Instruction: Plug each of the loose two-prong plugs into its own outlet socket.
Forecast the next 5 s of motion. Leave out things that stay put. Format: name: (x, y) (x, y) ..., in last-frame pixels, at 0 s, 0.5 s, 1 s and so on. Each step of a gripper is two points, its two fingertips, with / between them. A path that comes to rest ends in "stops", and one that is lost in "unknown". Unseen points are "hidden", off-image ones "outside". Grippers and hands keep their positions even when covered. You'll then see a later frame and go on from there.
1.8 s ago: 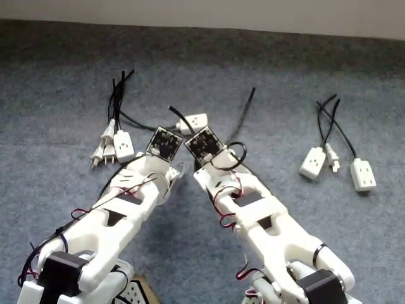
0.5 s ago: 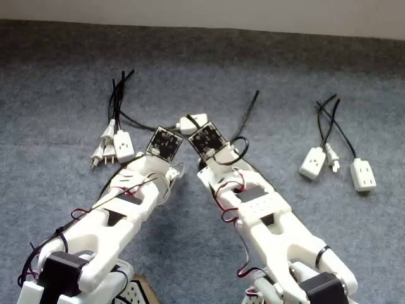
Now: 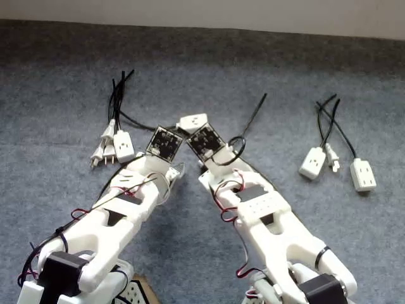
white socket with black cord: (221, 165) (213, 160) (218, 161) (220, 163) (220, 167) (219, 162) (232, 158) (239, 158) (240, 159) (236, 135) (231, 111)
white two-prong plug with black cord: (208, 163) (205, 153) (206, 151) (204, 152) (204, 151) (202, 147) (214, 143) (222, 139) (221, 130) (224, 109) (227, 88)
right gripper: (204, 172)/(215, 164) (202, 165)/(213, 158) (204, 166)/(215, 158) (205, 168)/(216, 160) (205, 170)/(216, 162) (204, 165)/(215, 158) (215, 161)/(226, 154) (224, 161)/(234, 151) (228, 159)/(235, 148) (226, 133)/(234, 123) (223, 107)/(232, 99)

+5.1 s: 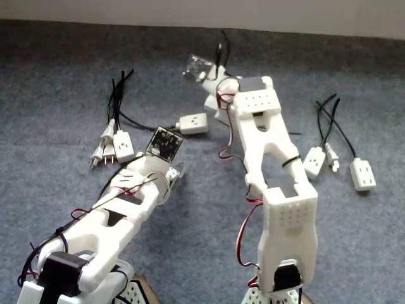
white socket with black cord: (230, 106) (228, 89) (227, 79) stops
white two-prong plug with black cord: (228, 84) (235, 62) (241, 60) stops
white three-outlet socket with black cord: (359, 168) (359, 168) (359, 168) (359, 168) (359, 168) (359, 168) (359, 168) (359, 168) (357, 168) (356, 165) (360, 153)
right gripper: (223, 102)/(232, 94) (223, 82)/(234, 75) (224, 69)/(241, 64) (289, 98)/(308, 98) (371, 137)/(389, 143) (369, 160)/(389, 166) (354, 172)/(377, 177) (350, 174)/(373, 177) (347, 175)/(370, 176) (351, 172)/(369, 170) (356, 161)/(374, 156)

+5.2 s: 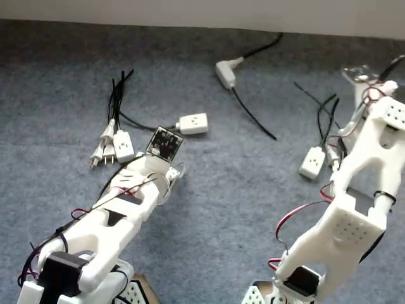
white three-outlet socket with black cord: (352, 145) (281, 172) (254, 196) stops
white socket with black cord: (315, 157) (315, 157) (315, 157) (315, 157) (315, 157) (315, 157) (313, 156) (310, 155) (308, 155) (301, 147) (301, 147)
white two-prong plug with black cord: (327, 145) (327, 145) (327, 145) (327, 145) (327, 145) (327, 145) (327, 145) (327, 145) (321, 143) (335, 113) (286, 93)
left gripper: (165, 155)/(184, 163) (165, 155)/(184, 163) (158, 149)/(180, 158) (132, 139)/(158, 144) stops
right gripper: (349, 154)/(366, 148) (282, 184)/(294, 170) (254, 208)/(266, 194) (260, 192)/(274, 177) (309, 168)/(328, 158) (324, 151)/(344, 146) (322, 151)/(340, 147) (320, 152)/(337, 148) (321, 151)/(332, 146) (335, 125)/(346, 119) (286, 107)/(297, 101)

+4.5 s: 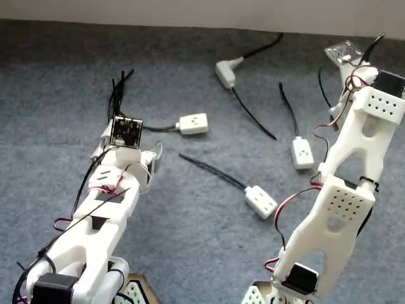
white two-prong plug with black cord: (335, 113) (286, 93) (236, 74) (223, 93) (218, 121) (214, 150) (224, 156) (238, 157) (257, 159) (265, 162) (269, 162)
left gripper: (134, 138)/(160, 142) (134, 138)/(160, 142) (134, 138)/(160, 142) (152, 134)/(175, 140) (175, 128)/(194, 137) (198, 123)/(213, 134) (207, 122)/(221, 137) (204, 124)/(219, 140) (167, 131)/(187, 135) (147, 136)/(171, 133) (152, 139)/(175, 136)
right gripper: (335, 125)/(346, 119) (286, 107)/(297, 101) (236, 88)/(248, 83) (224, 109)/(235, 102) (220, 139)/(232, 132) (217, 169)/(228, 161) (217, 177)/(228, 168) (221, 179)/(233, 171) (243, 179)/(256, 174) (254, 183)/(267, 177) (260, 182)/(272, 177)

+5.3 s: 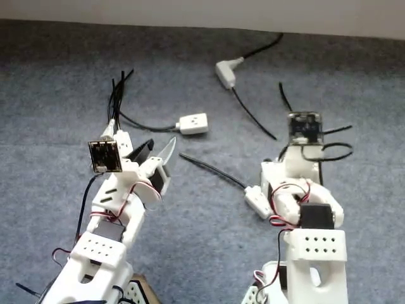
white three-outlet socket with black cord: (255, 197) (255, 197) (255, 197) (255, 197) (255, 197) (255, 197) (259, 203) (266, 211) (266, 211) (266, 211) (266, 207)
white two-prong plug with black cord: (286, 158) (298, 170) (296, 185) (294, 201) (304, 191) (299, 195) (298, 196) (297, 196) (302, 197) stops
left gripper: (152, 139)/(175, 136) (162, 140)/(186, 141) (171, 142)/(196, 146) (181, 144)/(206, 151) (197, 130)/(218, 138) (228, 155)/(246, 168) (231, 155)/(249, 169) (235, 154)/(252, 167) (238, 178)/(252, 194) (255, 205)/(265, 226) (262, 206)/(272, 227)
right gripper: (273, 174)/(286, 174) (283, 179)/(295, 183) (281, 192)/(291, 198) (278, 204)/(287, 213) (288, 191)/(296, 201) (283, 196)/(291, 205) (283, 196)/(291, 206) (282, 198)/(290, 207) (287, 197)/(295, 207) stops

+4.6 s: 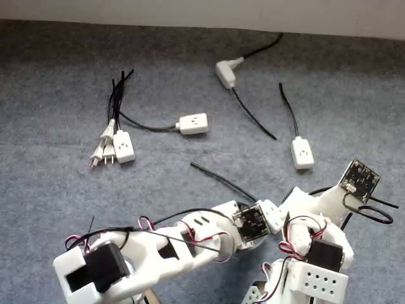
white three-outlet socket with black cord: (266, 211) (267, 206) (267, 202) (268, 198) (265, 195) stops
white two-prong plug with black cord: (304, 197) (305, 198) (307, 199) (308, 199) (309, 197) (301, 196) (305, 192) (316, 184) (323, 179) (309, 182) (303, 183)
left gripper: (259, 211)/(268, 232) (263, 205)/(273, 226) (268, 199)/(278, 220) (272, 194)/(283, 215) (246, 177)/(262, 198) (227, 160)/(246, 177) (219, 153)/(238, 169) stops
right gripper: (288, 197)/(296, 206) (289, 197)/(297, 207) (291, 197)/(299, 207) (292, 198)/(300, 208) (293, 196)/(301, 206) (286, 198)/(295, 207) (289, 196)/(300, 203) (300, 188)/(311, 195) (306, 182)/(317, 190) (294, 186)/(304, 193) (288, 188)/(298, 195)

